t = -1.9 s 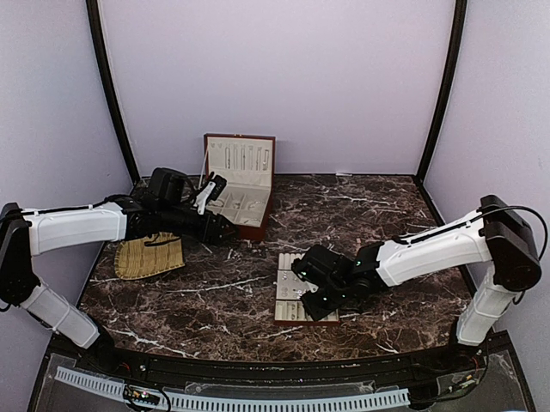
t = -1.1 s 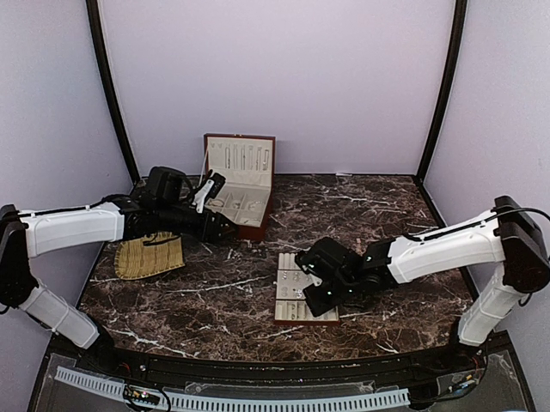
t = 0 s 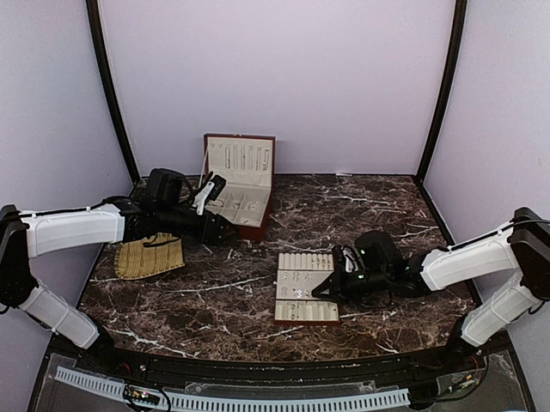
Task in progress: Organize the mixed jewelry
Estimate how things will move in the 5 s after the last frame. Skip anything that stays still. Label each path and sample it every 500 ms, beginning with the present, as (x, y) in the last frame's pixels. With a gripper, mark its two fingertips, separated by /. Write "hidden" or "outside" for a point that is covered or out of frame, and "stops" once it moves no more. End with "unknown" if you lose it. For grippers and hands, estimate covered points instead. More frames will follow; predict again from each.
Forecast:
robot's right gripper: (314, 293)/(314, 293) (310, 292)/(310, 292) (311, 293)/(311, 293) (312, 293)/(312, 293) (312, 293)/(313, 293) (315, 292)/(315, 293) (322, 292)/(324, 293) (322, 285)/(331, 288) (285, 317)/(292, 312) (281, 333)/(286, 328) (283, 334)/(288, 329)

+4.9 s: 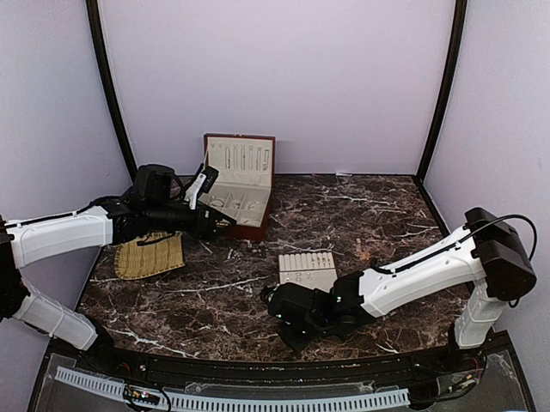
robot's left gripper: (223, 217)/(235, 224) (223, 217)/(235, 224) (223, 217)/(235, 224) (229, 220)/(241, 228) (265, 262)/(275, 272) (277, 270)/(285, 279) (282, 272)/(287, 277) (285, 274)/(285, 274) (285, 271)/(285, 271) (284, 265)/(284, 265) (283, 264)/(283, 264)
robot's right gripper: (283, 333)/(288, 328) (283, 334)/(286, 331) (285, 332)/(286, 331) (285, 295)/(286, 295) (292, 267)/(293, 267) (289, 264)/(289, 263) (285, 264)/(286, 263) (284, 264)/(284, 264) (290, 254)/(305, 249) (284, 258)/(291, 257) (284, 257)/(289, 256)

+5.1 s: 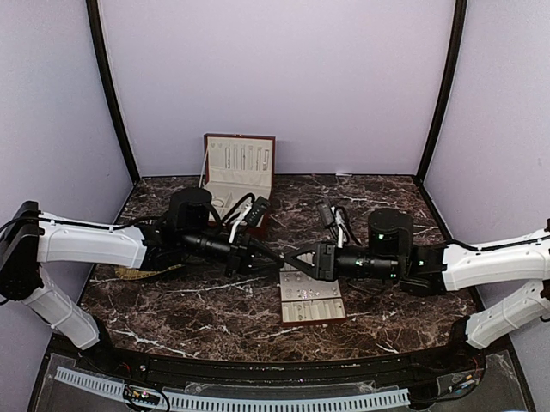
robot's left gripper: (283, 264)/(283, 264) (283, 264)/(283, 265) (282, 265)/(282, 265) (280, 257)/(282, 270) (245, 224)/(256, 231) (240, 223)/(253, 230) (246, 232)/(257, 238) (266, 258)/(278, 264) stops
robot's right gripper: (285, 258)/(290, 257) (284, 258)/(287, 257) (285, 259)/(285, 259) (299, 256)/(299, 256) (324, 278)/(325, 278) (324, 287)/(324, 287) (324, 285)/(324, 285) (312, 277)/(315, 276) (287, 284)/(293, 281) (290, 288)/(294, 285) (292, 288)/(294, 287)

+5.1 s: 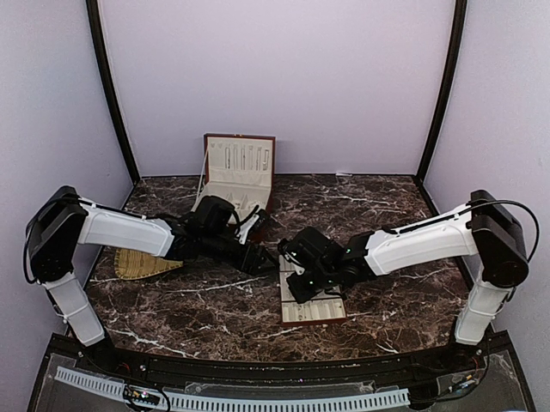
beige jewelry tray with brown rim: (310, 288) (310, 288) (310, 288) (310, 288) (310, 288) (310, 288) (310, 288) (310, 288) (310, 288) (308, 288) (297, 287)
robot's left gripper: (266, 261)/(278, 267) (264, 250)/(275, 260) (272, 259)/(276, 283) (283, 263)/(286, 283) (285, 254)/(289, 272) (288, 260)/(290, 272) (290, 266)/(291, 271) (290, 269)/(290, 273) (292, 274)/(292, 277) (287, 278)/(288, 281) (284, 280)/(284, 283)
robot's right gripper: (293, 287)/(294, 287) (305, 276)/(305, 276) (298, 271)/(298, 271) (297, 264)/(297, 264) (295, 266)/(295, 267) (294, 266)/(294, 266) (294, 268)/(294, 268) (296, 264)/(298, 267) (324, 272)/(336, 275) (330, 290)/(347, 292) (309, 309)/(327, 307)

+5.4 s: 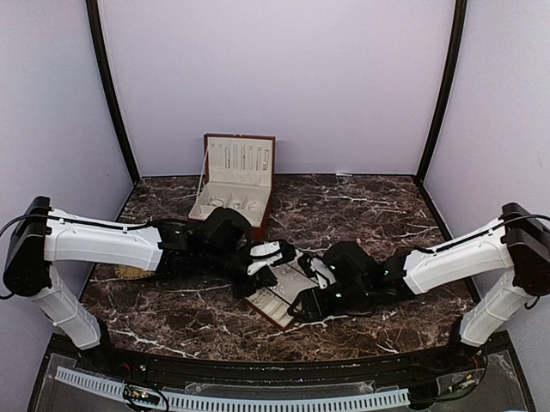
robot's left gripper: (275, 281)/(276, 284) (286, 280)/(286, 283) (290, 287)/(290, 289) (285, 288)/(285, 290) (284, 286)/(284, 289) (284, 287)/(284, 290) (286, 287)/(286, 289) (284, 287)/(284, 289) (284, 287)/(284, 289) stops
robot's right gripper: (289, 312)/(306, 307) (320, 294)/(338, 291) (333, 283)/(352, 281) (336, 284)/(356, 283) (336, 282)/(355, 282) (335, 283)/(355, 284) (336, 285)/(355, 285) (335, 286)/(354, 286) stops

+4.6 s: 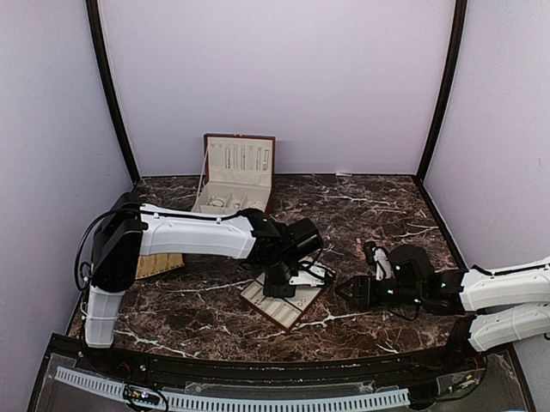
robot's left gripper: (287, 288)/(287, 290) (289, 289)/(288, 291) (291, 292)/(291, 295) (298, 283)/(295, 299) (299, 279)/(299, 298) (274, 233)/(283, 250) (235, 219)/(247, 231) (232, 224)/(244, 236) (232, 224)/(244, 236) (237, 227)/(249, 238) (248, 259)/(260, 263)
robot's right gripper: (337, 289)/(356, 289) (337, 289)/(356, 290) (337, 290)/(356, 290) (340, 288)/(359, 289) (339, 281)/(358, 281) (323, 278)/(336, 277) (297, 285)/(300, 284) (292, 290)/(294, 289) (292, 291)/(293, 291) (290, 292)/(298, 289) (310, 273)/(339, 272)

